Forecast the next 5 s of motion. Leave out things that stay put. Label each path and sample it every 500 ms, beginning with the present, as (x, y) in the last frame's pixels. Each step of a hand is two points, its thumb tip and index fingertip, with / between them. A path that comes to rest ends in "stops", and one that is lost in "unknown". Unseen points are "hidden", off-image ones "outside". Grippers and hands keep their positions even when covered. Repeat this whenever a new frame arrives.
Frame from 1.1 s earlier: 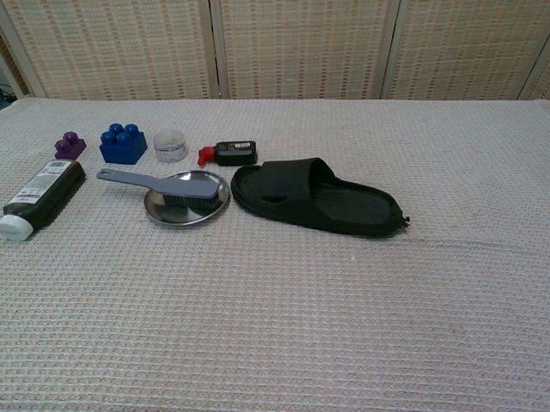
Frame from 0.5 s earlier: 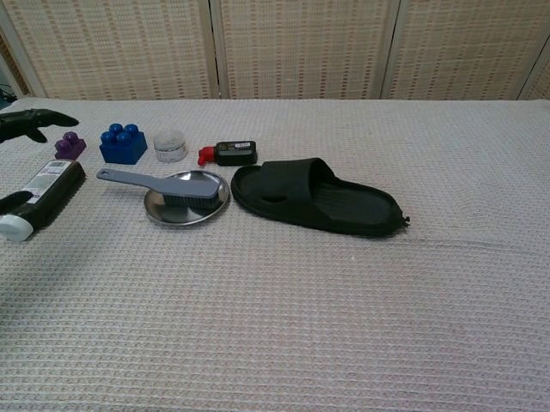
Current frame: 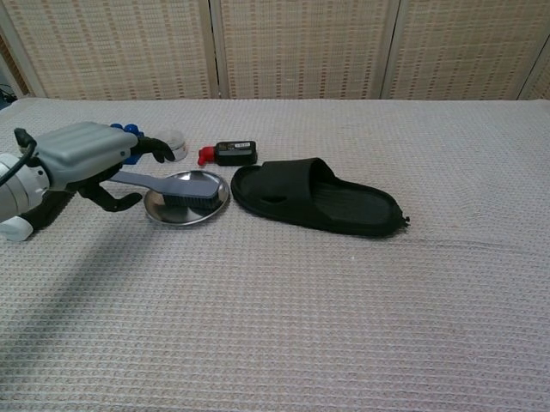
grey shoe brush: (164, 186) (164, 187) (162, 189) (161, 185) (168, 169) (189, 153) (209, 157) (241, 163) (274, 166) (262, 163) (278, 167)
left robot hand: (141, 197)/(174, 160) (158, 200)/(185, 169) (166, 201)/(186, 179) (168, 195)/(183, 175) (172, 178)/(188, 159) (191, 161)/(206, 141) (210, 166)/(225, 145) (241, 173)/(255, 152) (273, 176)/(288, 154) (262, 170)/(276, 151) (277, 175)/(292, 154)
right robot hand: outside outside outside outside outside (461, 204)/(397, 169) (413, 233)/(357, 207) (412, 242)/(357, 216) (412, 245)/(357, 220) (419, 244)/(362, 219) (422, 243)/(364, 218)

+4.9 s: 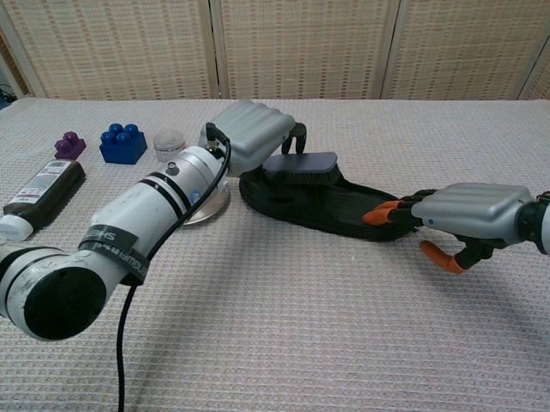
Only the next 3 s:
grey shoe brush: (285, 167) (261, 167) (261, 176) (189, 182) (162, 192) (167, 191) (166, 190)
left robot hand: (284, 175)/(299, 154) (261, 175)/(274, 155) (261, 184)/(275, 161) (188, 193)/(205, 171) (161, 204)/(182, 180) (164, 201)/(195, 162) (150, 193)/(187, 141)
right robot hand: (422, 245)/(363, 219) (423, 239)/(366, 214) (429, 225)/(370, 194) (460, 168)/(397, 110) (488, 148)/(420, 84) (494, 159)/(427, 90) (540, 175)/(470, 84)

